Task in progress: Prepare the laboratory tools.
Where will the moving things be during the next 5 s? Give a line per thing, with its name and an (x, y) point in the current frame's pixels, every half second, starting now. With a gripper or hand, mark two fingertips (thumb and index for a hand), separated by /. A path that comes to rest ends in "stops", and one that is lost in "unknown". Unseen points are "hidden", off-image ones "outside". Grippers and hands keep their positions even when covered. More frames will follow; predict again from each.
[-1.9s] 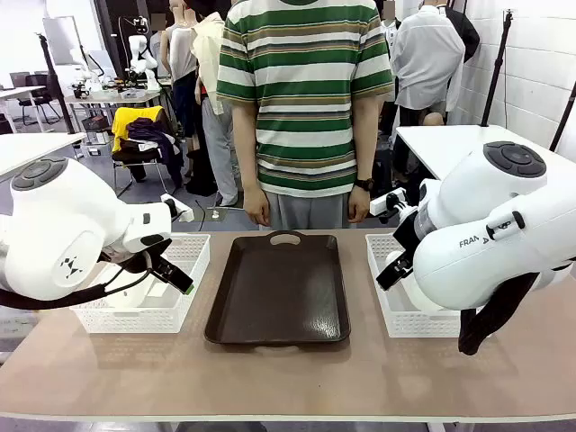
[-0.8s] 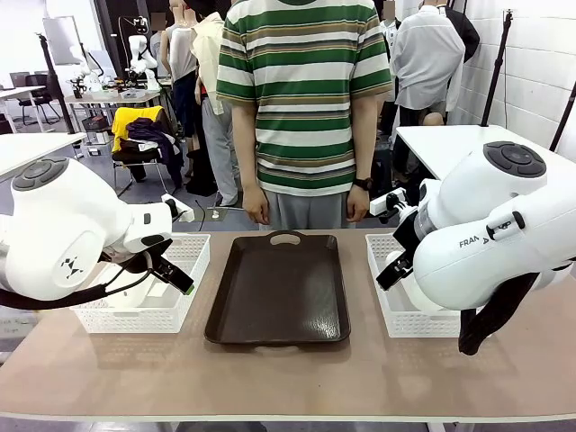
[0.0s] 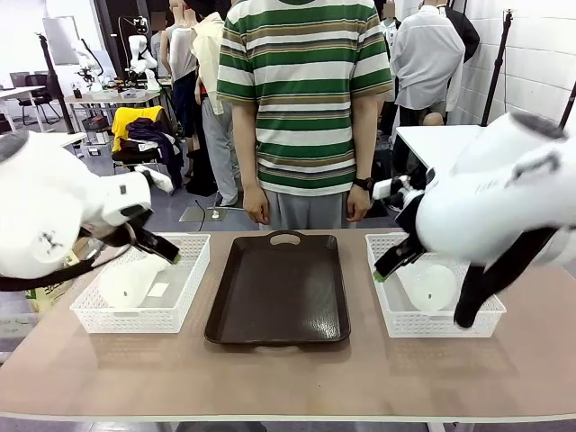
hand on the left: (267, 220)/(265, 224) (267, 220)/(265, 224) (267, 220)/(265, 224) (267, 220)/(264, 224) (264, 220)/(262, 224) (254, 220)/(251, 224) (243, 220)/(240, 224) (243, 220)/(240, 225) (250, 222)/(247, 226) (256, 223)/(253, 227) (258, 222)/(256, 226)
hand on the right: (349, 217)/(351, 221) (350, 217)/(351, 221) (350, 216)/(352, 221) (352, 213)/(355, 219) (357, 206)/(363, 217) (362, 208)/(375, 221) (367, 209)/(386, 224) (370, 210)/(391, 226) (372, 212)/(393, 226) (372, 212)/(392, 225) (365, 211)/(378, 221)
robot's left gripper: (180, 265)/(149, 251) (151, 225)/(127, 229) (106, 221)/(92, 238) (93, 240)/(84, 263) (95, 232)/(86, 253) stops
robot's right gripper: (408, 263)/(377, 280) (462, 223)/(438, 216) (495, 209)/(484, 188) (507, 230)/(503, 203) (497, 227)/(492, 201) (499, 227)/(494, 201) (499, 227)/(494, 201) (499, 227)/(494, 201) (499, 227)/(495, 201) (495, 203)/(480, 190) (431, 212)/(407, 225)

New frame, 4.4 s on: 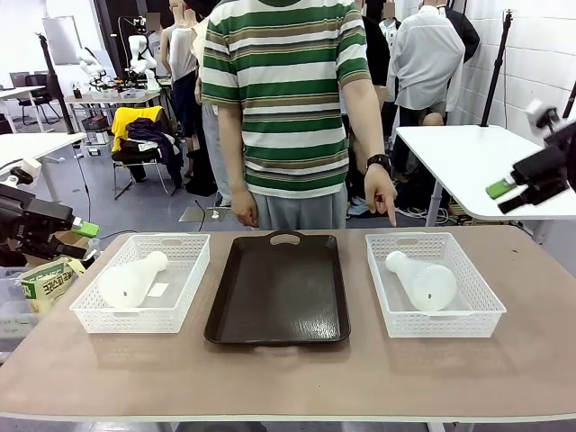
translucent white conical flask: (424, 282) (424, 282) (424, 282) (424, 282) (424, 282) (424, 282) (424, 282) (425, 282) (430, 280) (437, 278) (437, 278)
hand on the right: (373, 212)/(394, 226) (366, 211)/(381, 222) (359, 210)/(367, 218) (353, 210)/(356, 214) (351, 213)/(354, 217) stops
robot's right gripper: (500, 214)/(489, 196) (438, 202)/(414, 212) (429, 231)/(407, 248) (422, 238)/(398, 253) (419, 248)/(395, 261) (416, 253)/(391, 266) (414, 259)/(389, 271) (413, 260)/(390, 272) (408, 265)/(394, 271) stops

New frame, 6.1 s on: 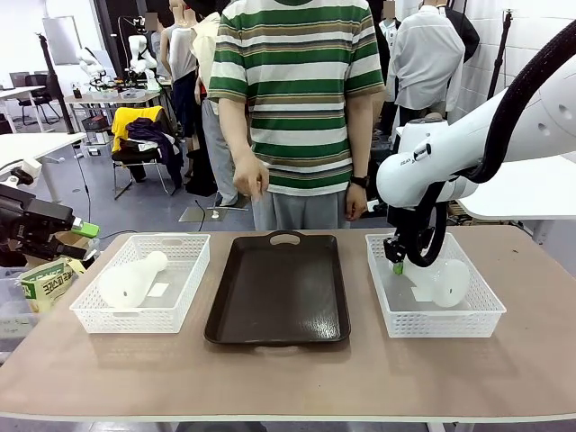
translucent white conical flask: (437, 278) (437, 278) (437, 278) (442, 274) (454, 247) (412, 220) (347, 229) (297, 256) (296, 260) stops
hand on the left: (265, 191)/(256, 202) (253, 220)/(248, 239) (248, 220)/(245, 241) (253, 220)/(247, 239) (259, 216)/(251, 234) (261, 211)/(256, 221) outside outside outside (246, 155)/(252, 171) (244, 152)/(252, 170)
robot's right gripper: (413, 266)/(398, 272) (413, 266)/(398, 272) (413, 266)/(398, 272) (414, 266)/(399, 272) (430, 235)/(414, 241) (395, 196)/(377, 201) (315, 211)/(296, 216) (279, 244)/(262, 250) (282, 251)/(265, 256) stops

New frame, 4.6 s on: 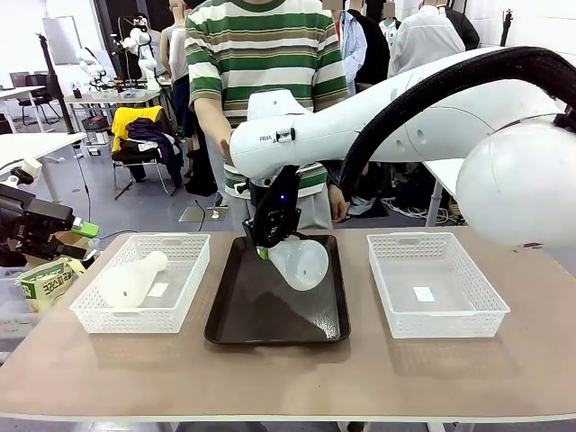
hand on the left: (246, 155)/(252, 171) (243, 152)/(252, 169) (239, 144)/(249, 163) (229, 129)/(237, 150) (218, 152)/(227, 187) (218, 157)/(229, 190) outside (220, 159)/(232, 186) (218, 150)/(235, 180) (223, 143)/(240, 174) (249, 190)/(246, 202)
hand on the right: (334, 218)/(337, 221) (338, 217)/(341, 221) (343, 217)/(345, 221) (348, 219)/(349, 223) (352, 219)/(354, 223) (351, 218)/(353, 223) (347, 219)/(349, 223) (339, 220)/(341, 224) (334, 219)/(337, 224) (340, 220)/(343, 224) (351, 221)/(353, 226)

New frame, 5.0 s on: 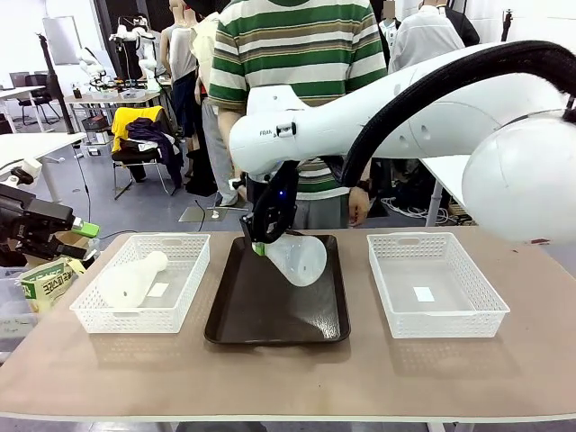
translucent white conical flask: (293, 257) (286, 245) (278, 233) (273, 226) (279, 235) (271, 237) (266, 238) (268, 241) (275, 241) stops
hand on the left: (249, 190)/(246, 202) (252, 201)/(248, 210) (254, 211)/(251, 218) (257, 220)/(253, 225) (258, 220)/(255, 225) (258, 220)/(255, 225) (259, 220)/(256, 225) stops
robot's right gripper: (278, 247)/(262, 253) (261, 207)/(247, 212) (237, 180)/(228, 185) (254, 198)/(251, 205) (259, 208)/(257, 218) (254, 209)/(251, 218) (254, 210)/(251, 219) (257, 212)/(255, 221) (261, 213)/(258, 226) (268, 206)/(263, 222) (269, 207)/(264, 223)

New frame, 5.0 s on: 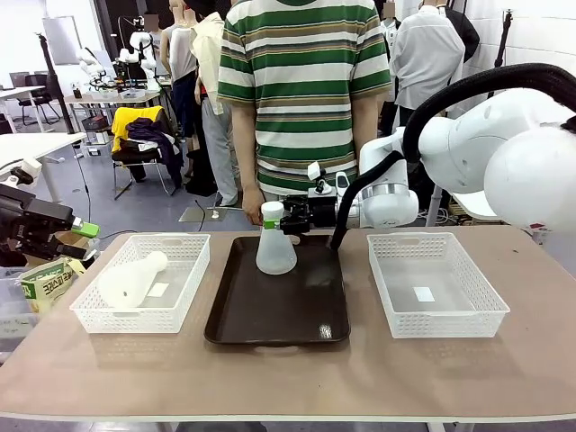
hand on the left: (264, 221)/(260, 225) (264, 221)/(260, 225) (264, 221)/(260, 225) (264, 220)/(260, 224) (264, 220)/(260, 224) (261, 218)/(258, 222) (247, 204)/(245, 211) (209, 189)/(191, 198) (185, 210)/(160, 228) (177, 214)/(155, 232) (178, 218)/(158, 237)
hand on the right: outside outside outside (349, 218)/(351, 222) (349, 218)/(351, 222) (349, 218)/(351, 222) (350, 218)/(352, 222) (350, 217)/(351, 222) (345, 217)/(347, 221) (335, 221)/(338, 225) (333, 223)/(336, 227)
robot's right gripper: (269, 207)/(264, 223) (269, 207)/(264, 223) (269, 206)/(265, 222) (315, 175)/(311, 190) (387, 156)/(376, 172) (438, 187)/(422, 199) (432, 198)/(418, 207) stops

